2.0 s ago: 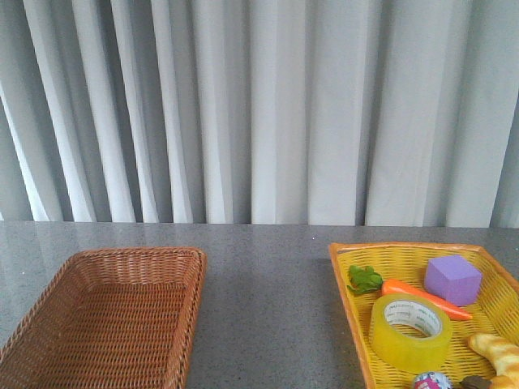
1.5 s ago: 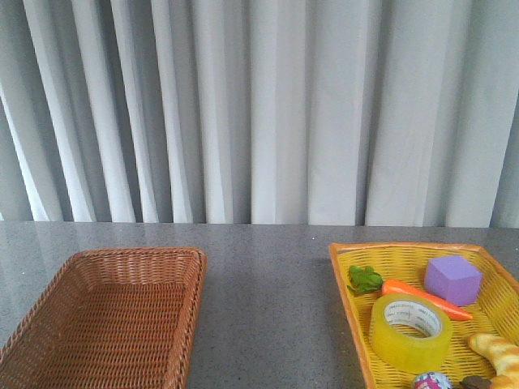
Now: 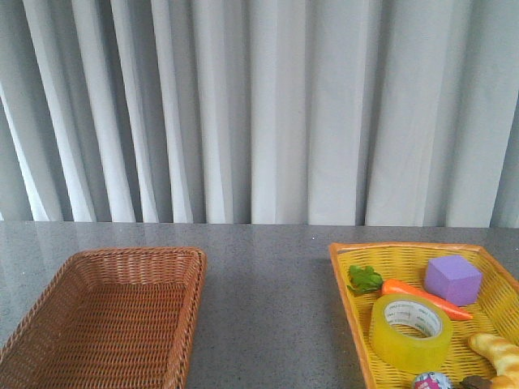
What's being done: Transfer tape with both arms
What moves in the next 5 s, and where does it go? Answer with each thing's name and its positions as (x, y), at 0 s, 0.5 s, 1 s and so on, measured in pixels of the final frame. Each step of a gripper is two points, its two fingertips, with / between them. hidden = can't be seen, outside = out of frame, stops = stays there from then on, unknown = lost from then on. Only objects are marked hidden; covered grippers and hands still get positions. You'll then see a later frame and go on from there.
yellow tape roll: (410, 332) (410, 332) (410, 332) (410, 332) (410, 332) (410, 332) (410, 332) (410, 332) (396, 287) (305, 302) (264, 337)
robot's left gripper: outside outside outside outside outside (50, 387)/outside (69, 375)/outside stops
robot's right gripper: outside outside outside outside (514, 352)/outside (451, 315)/(491, 315) (425, 324)/(457, 323) (429, 328)/(441, 328) (432, 289)/(445, 288) (292, 276)/(303, 271) (285, 324)/(294, 317)

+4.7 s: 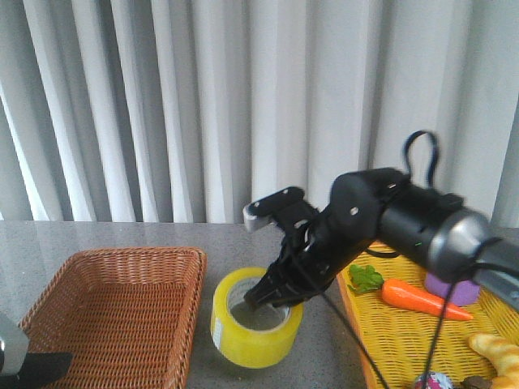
yellow tape roll: (256, 318) (268, 349) (271, 353) (271, 353) (271, 353) (271, 353) (271, 353) (271, 353) (270, 354) (270, 355) (267, 338)
robot's left gripper: (69, 375)/outside (69, 375)/outside (69, 375)/outside (69, 375)/outside (70, 371)/outside (132, 305)/(165, 342) (233, 289)/(261, 319) (247, 293)/(273, 314) (246, 330)/(270, 352) (252, 336)/(261, 344) (248, 309)/(257, 317)
robot's right gripper: (274, 300)/(284, 293) (284, 330)/(296, 322) (282, 270)/(310, 255) (409, 300)/(447, 286) outside outside stops

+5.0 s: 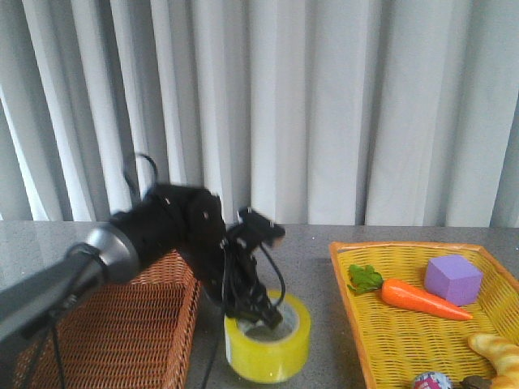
yellow tape roll: (267, 337) (207, 249) (116, 280) (117, 336) (123, 345) stops
robot's left gripper: (248, 307)/(257, 315) (188, 220)/(199, 228) (88, 246)/(100, 252) (91, 321)/(102, 326) (91, 319)/(116, 328) (33, 260)/(72, 273) outside outside outside outside outside

